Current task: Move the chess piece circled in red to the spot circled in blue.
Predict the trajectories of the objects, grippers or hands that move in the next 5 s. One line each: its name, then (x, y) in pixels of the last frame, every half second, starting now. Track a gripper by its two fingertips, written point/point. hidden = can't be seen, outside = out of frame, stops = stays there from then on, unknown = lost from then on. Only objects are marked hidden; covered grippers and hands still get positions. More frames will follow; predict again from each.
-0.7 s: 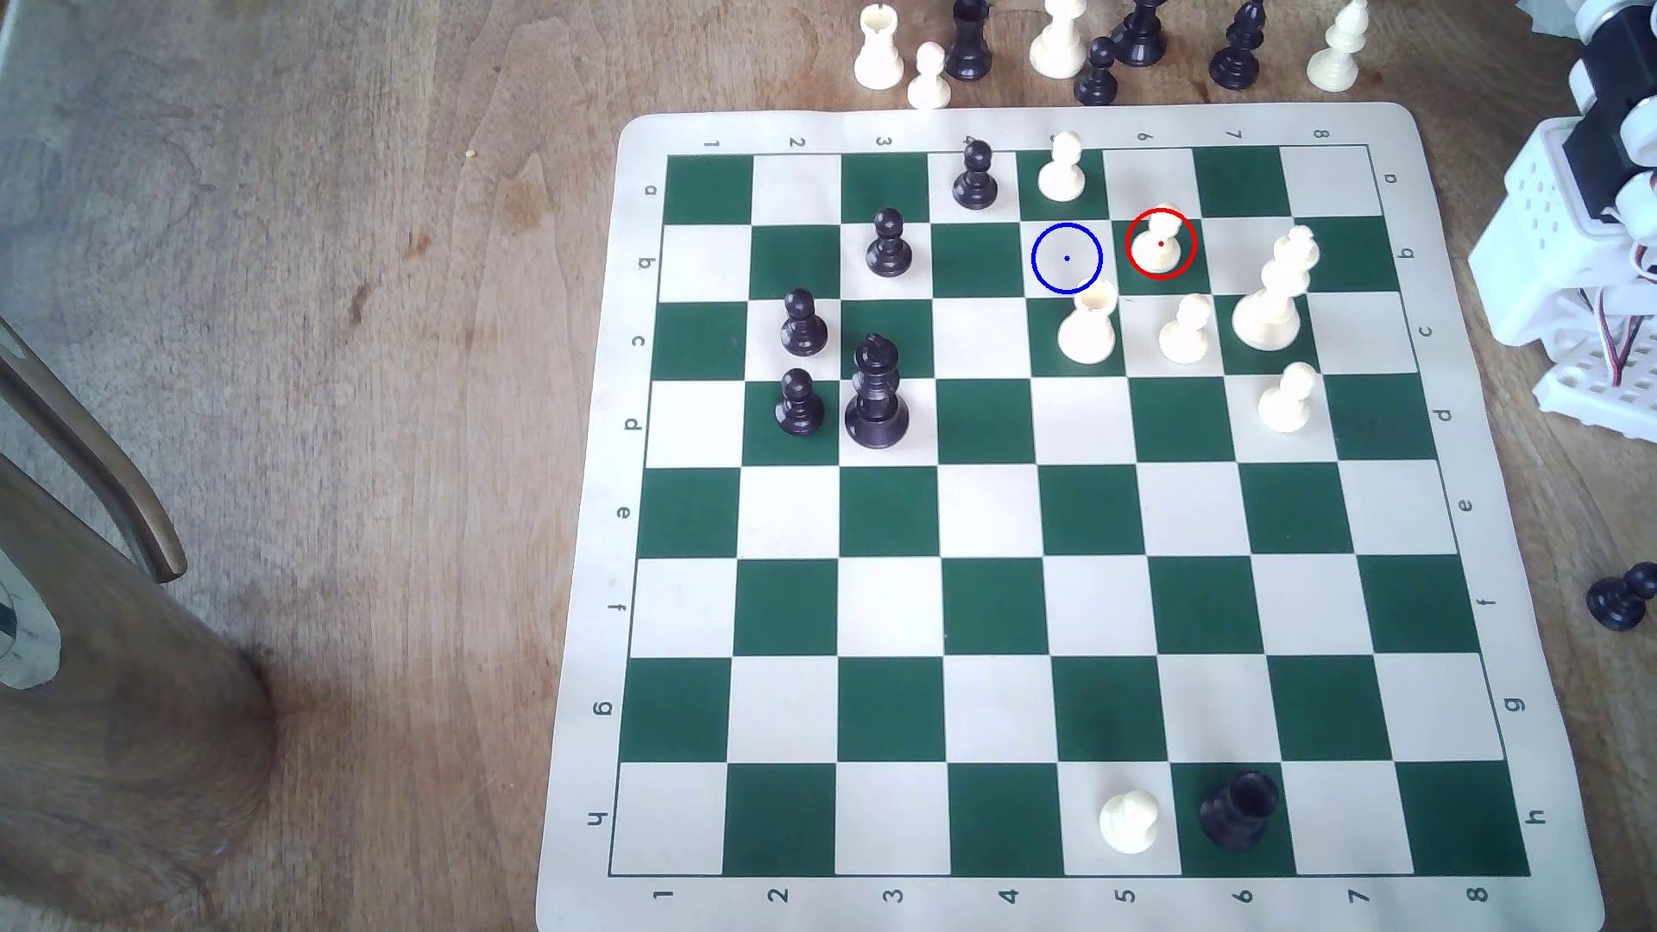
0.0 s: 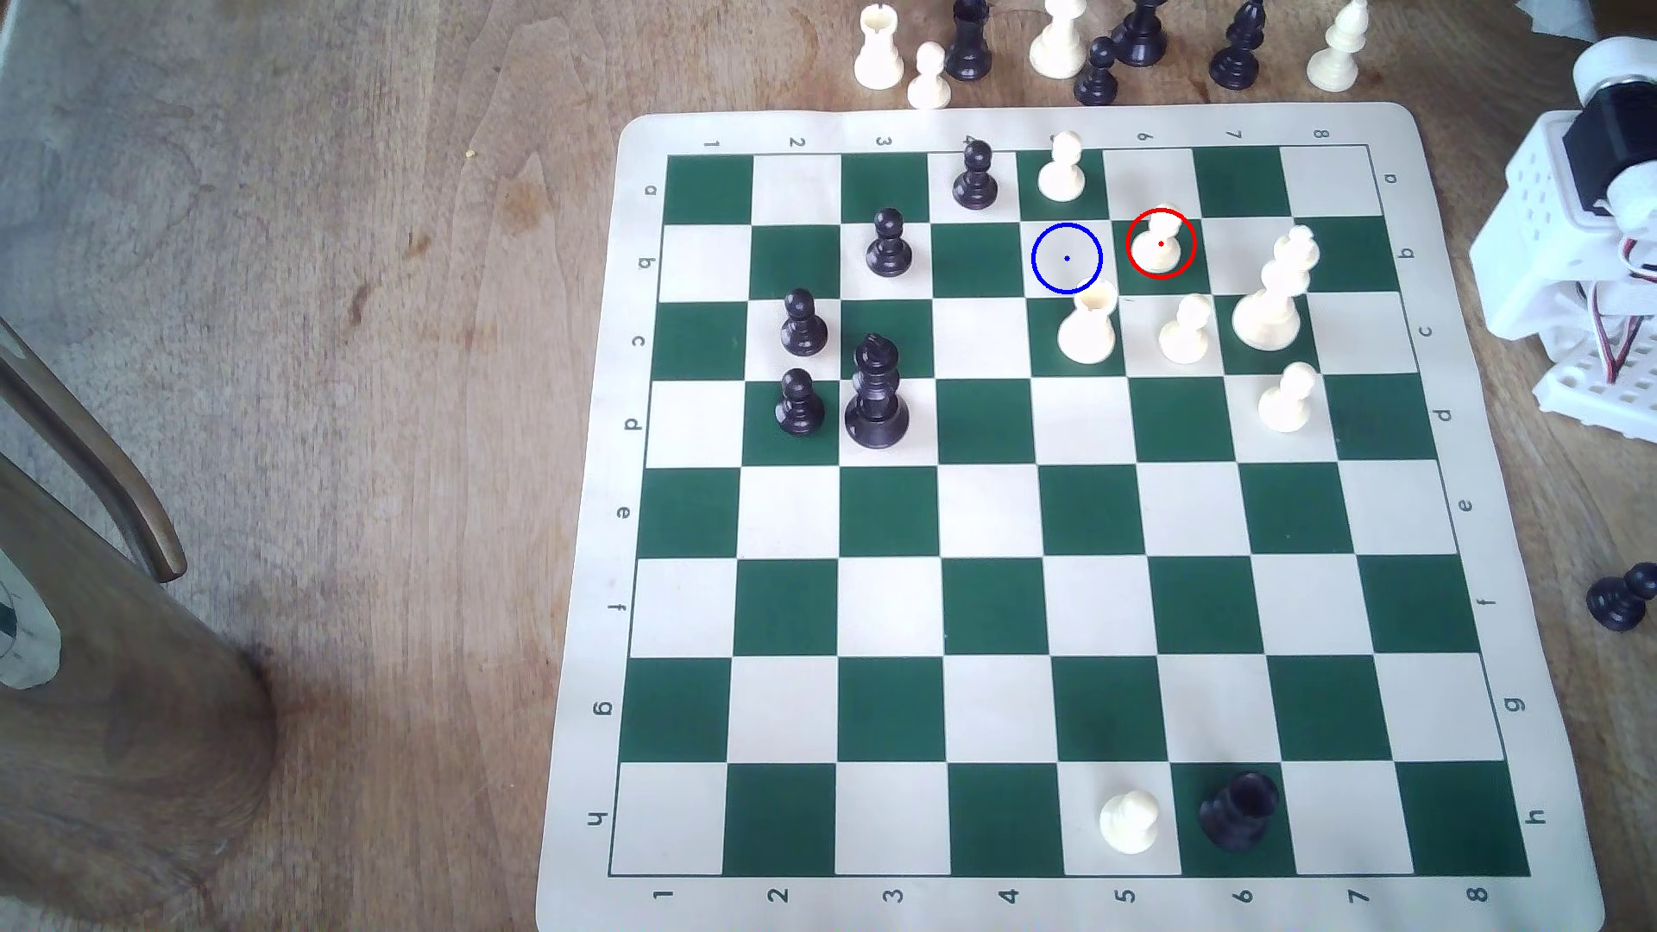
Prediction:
white pawn: (1157, 243) (1157, 243) (1157, 243) (1157, 243) (1157, 243) (1157, 243) (1157, 243) (1159, 243) (1172, 240) (1167, 170) (1127, 162)
gripper: outside outside outside (1225, 1)/outside (1168, 129)/(1182, 97) (1154, 225)/(1167, 193) (1137, 252)/(1149, 221) (1135, 269)/(1145, 241) (1136, 268)/(1140, 256) (1177, 192)/(1181, 180) (1075, 147)/(1079, 134)

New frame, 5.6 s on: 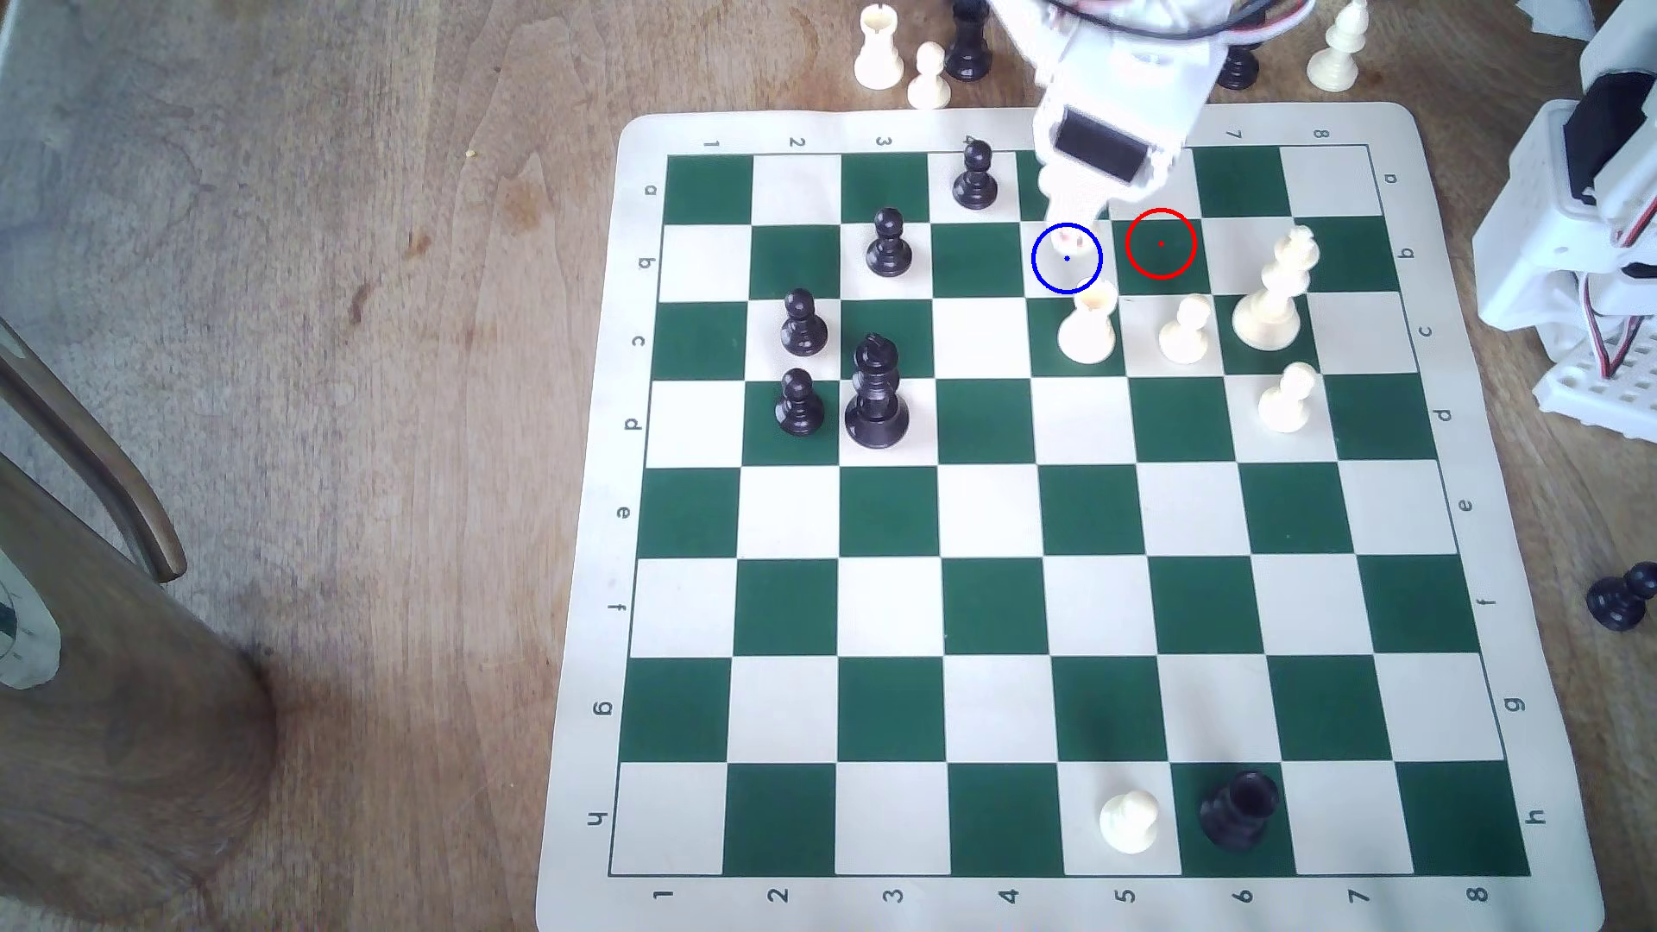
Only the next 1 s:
gripper: (1054, 250)/(1057, 237) (1058, 285)/(1060, 272) (1055, 279)/(1058, 267)

